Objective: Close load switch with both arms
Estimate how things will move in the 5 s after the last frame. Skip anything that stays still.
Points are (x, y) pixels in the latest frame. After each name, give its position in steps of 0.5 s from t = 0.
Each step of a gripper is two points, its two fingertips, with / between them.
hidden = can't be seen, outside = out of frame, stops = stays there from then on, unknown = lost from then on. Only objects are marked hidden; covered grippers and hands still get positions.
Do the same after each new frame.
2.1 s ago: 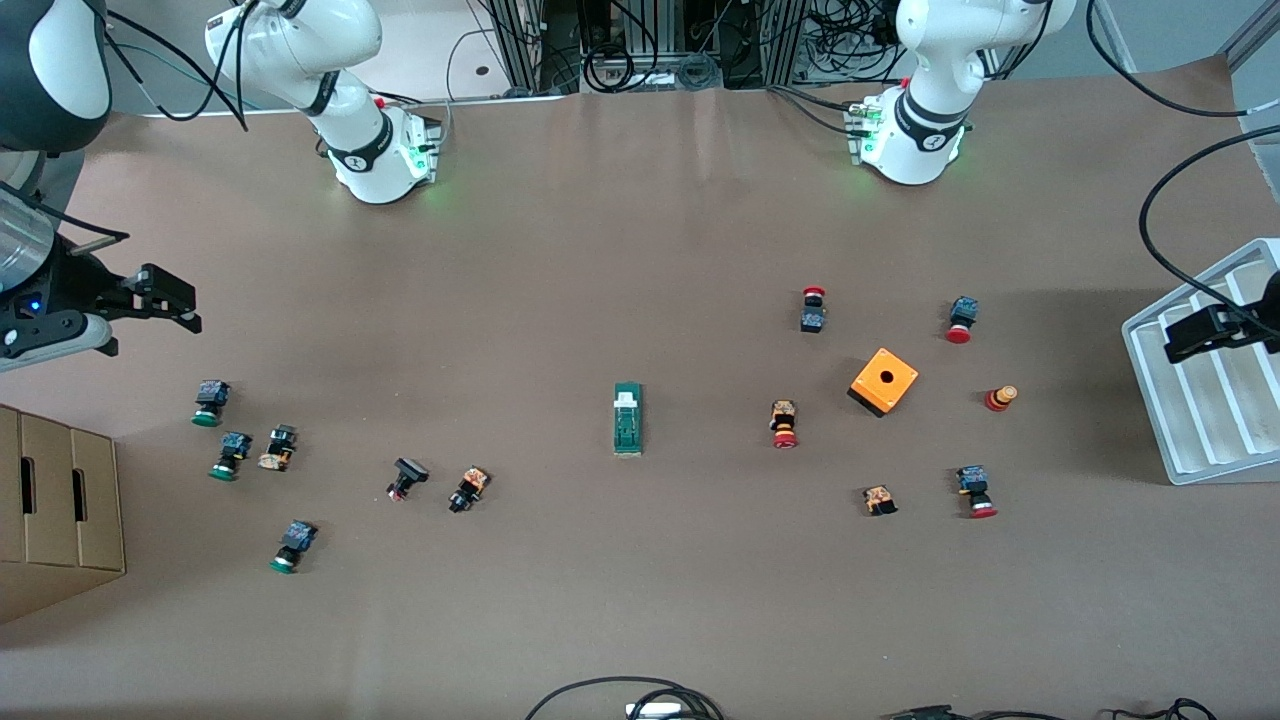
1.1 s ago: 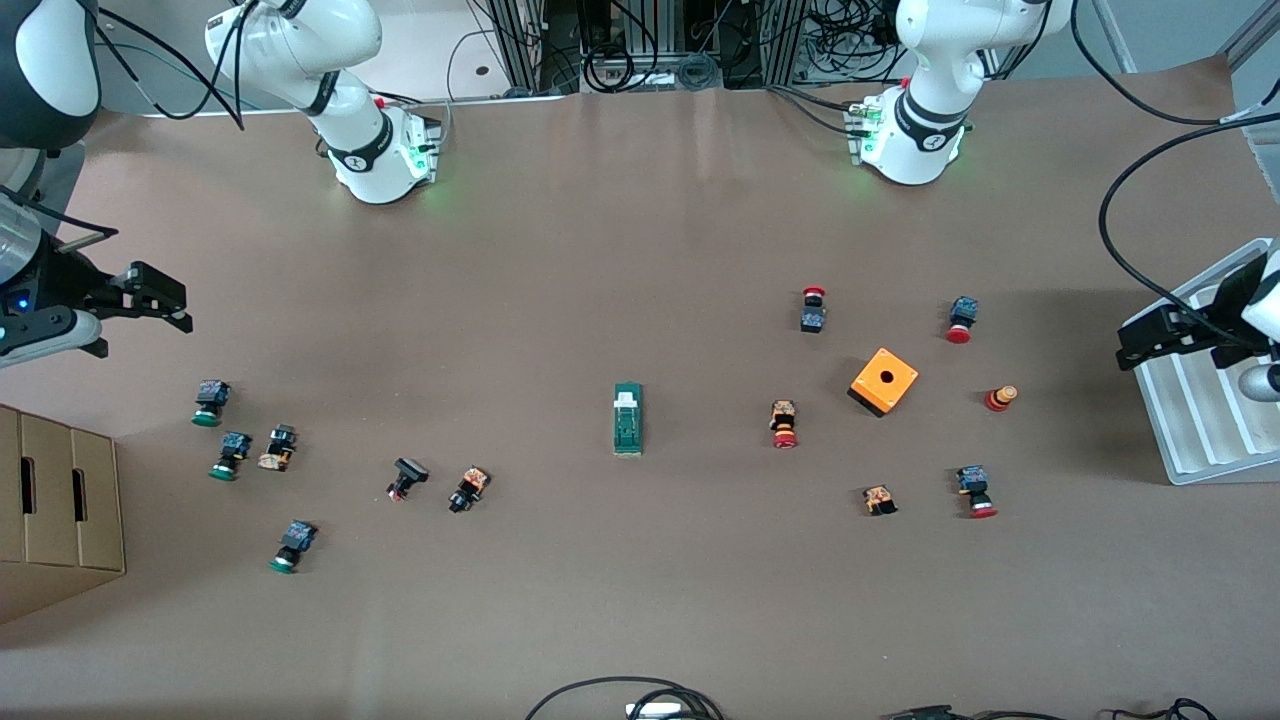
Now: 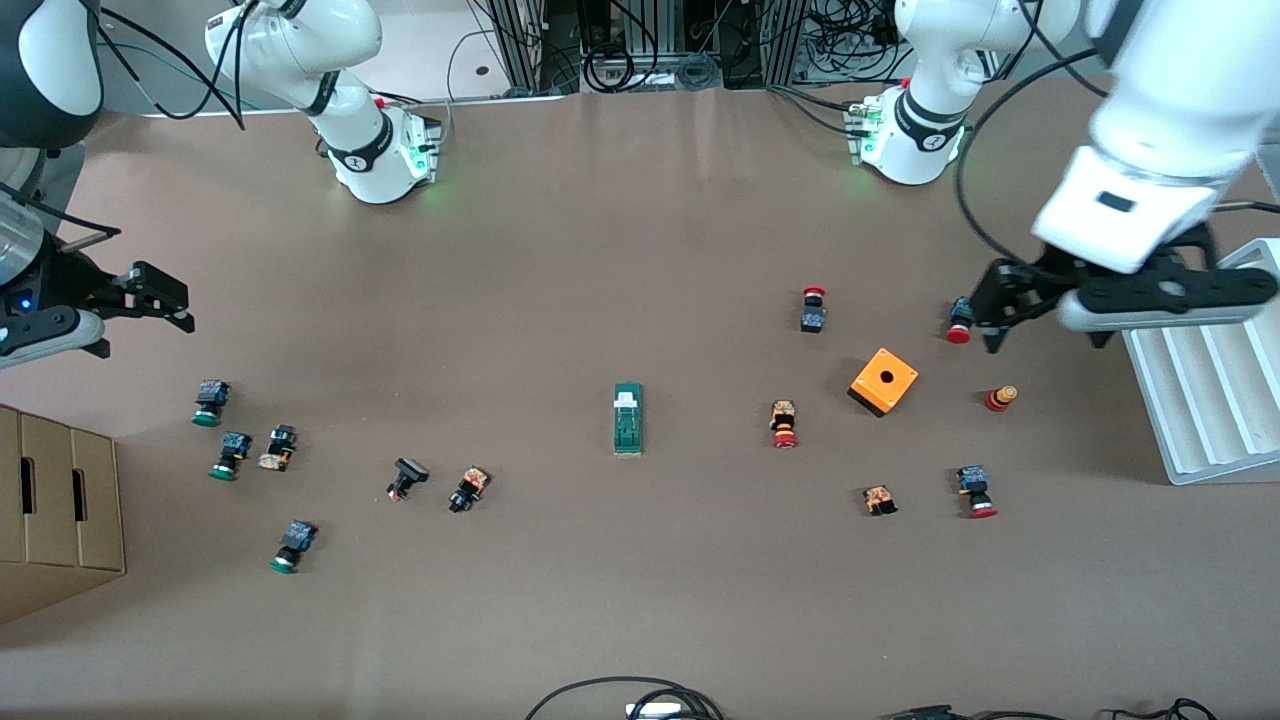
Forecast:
robot's left gripper: (994, 347)/(1091, 341) (875, 353)/(963, 339) (734, 325)/(812, 308) (667, 334)/(737, 316) (623, 347)/(685, 331) (608, 365)/(667, 351) (601, 369)/(656, 359) (595, 371)/(649, 364) (594, 380)/(645, 375) (607, 387)/(657, 380) (606, 387)/(656, 381)
robot's right gripper: (112, 350)/(190, 327) (111, 350)/(189, 327) (111, 350)/(188, 327) (109, 350)/(187, 327) (108, 350)/(186, 327) (118, 356)/(194, 332) (144, 364)/(217, 338) (211, 383)/(277, 361) (323, 368)/(386, 370) (433, 377)/(491, 398) (525, 382)/(569, 418)

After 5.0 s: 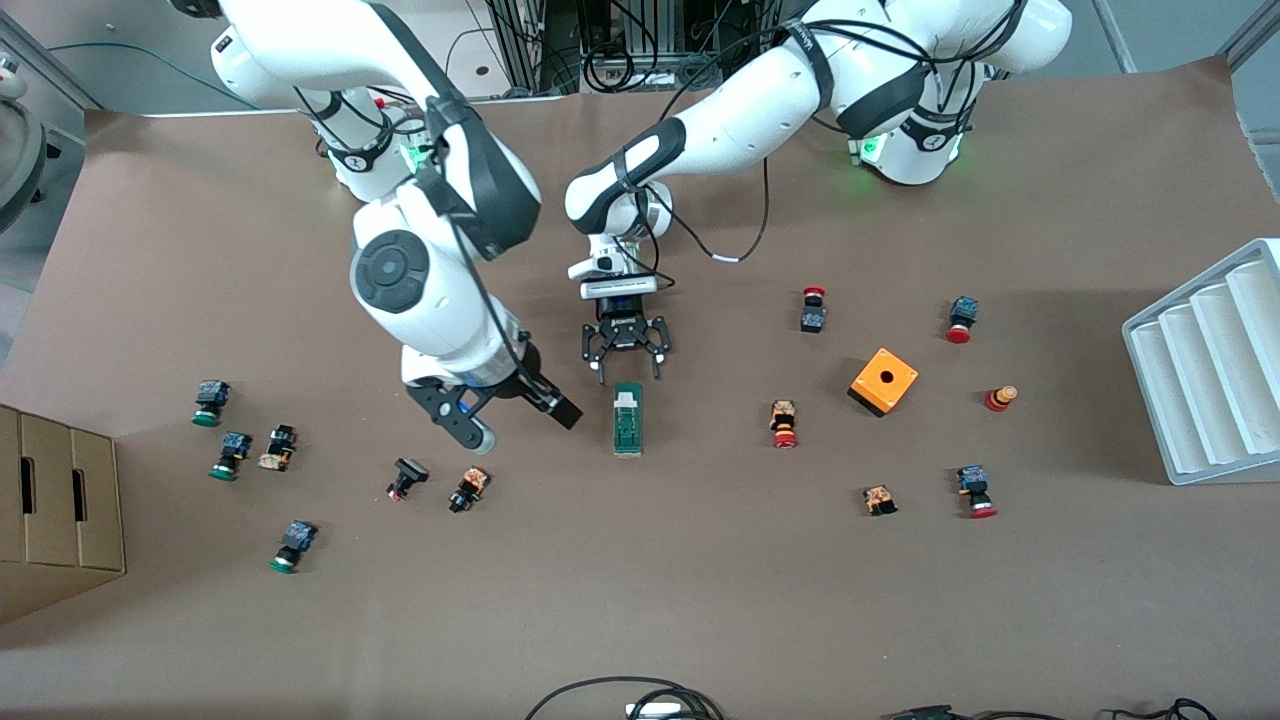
robot's right gripper: (526, 382)/(571, 419) (571, 391)/(605, 435) (593, 399)/(624, 444) (592, 400)/(623, 446) (592, 402)/(623, 448) (592, 402)/(623, 448) (592, 402)/(622, 448) (593, 400)/(619, 446) (615, 381)/(636, 425) stops

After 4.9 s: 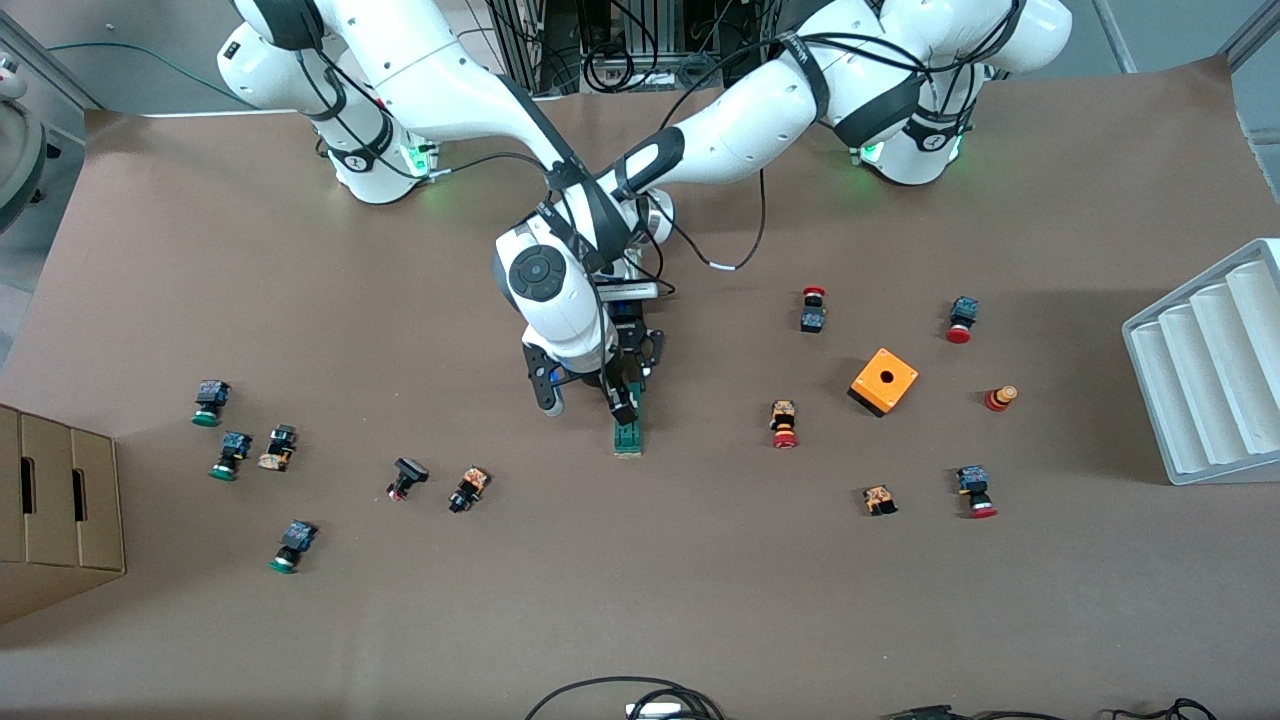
robot's right gripper: (619, 381)/(632, 419) (628, 381)/(641, 415) (629, 388)/(640, 417) (631, 391)/(641, 417) (630, 394)/(639, 417) (631, 394)/(640, 416) (632, 395)/(639, 414) (631, 396)/(638, 414) (625, 409)/(630, 425) (625, 413)/(629, 425) (626, 423)/(629, 435)

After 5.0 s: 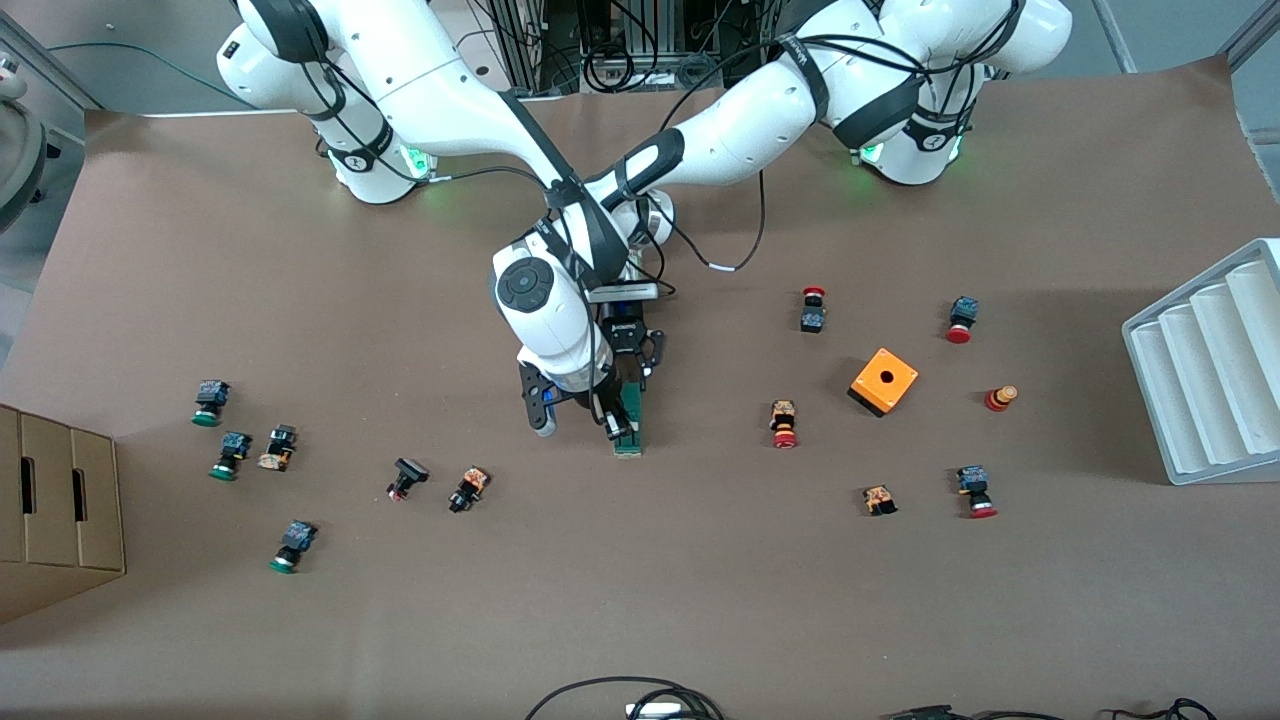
robot's left gripper: (615, 397)/(643, 394) (614, 396)/(644, 394) (614, 396)/(644, 394) (614, 396)/(644, 394) (614, 396)/(644, 394) (614, 396)/(644, 394) (604, 391)/(653, 387) (605, 391)/(654, 386) (596, 383)/(646, 375) (589, 368)/(641, 357) (587, 356)/(640, 342)
robot's right gripper: (626, 424)/(629, 435) (625, 430)/(628, 442) (623, 443)/(626, 455) (622, 451)/(626, 463) (613, 453)/(618, 476) (539, 413)/(560, 465) (382, 366)/(415, 411) (208, 350)/(263, 366) (124, 370)/(195, 364) (91, 373)/(164, 364) (61, 372)/(135, 362)

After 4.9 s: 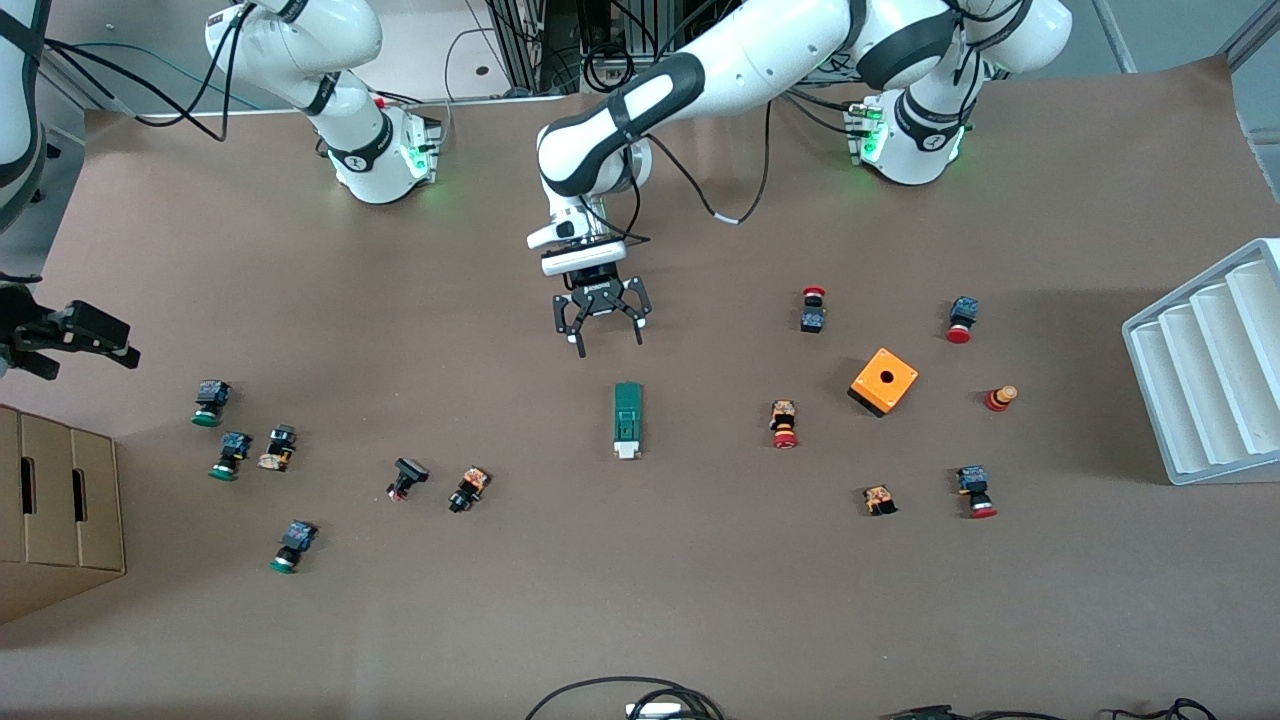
robot's left gripper: (587, 360)/(639, 347) (580, 347)/(635, 334) (581, 326)/(640, 312) (593, 312)/(656, 301) (615, 307)/(686, 301) (695, 305)/(776, 304) (825, 348)/(917, 343) (963, 354)/(1058, 341) (1026, 354)/(1114, 333) (1040, 361)/(1119, 338) (1097, 371)/(1171, 341)
robot's right gripper: (61, 372)/(135, 362) (51, 370)/(125, 362) (66, 374)/(137, 364) (72, 384)/(143, 374) (78, 387)/(149, 376) (85, 388)/(158, 376) (69, 386)/(143, 374) (68, 387)/(142, 375) (77, 388)/(151, 375) (81, 385)/(154, 371) (91, 384)/(164, 371)

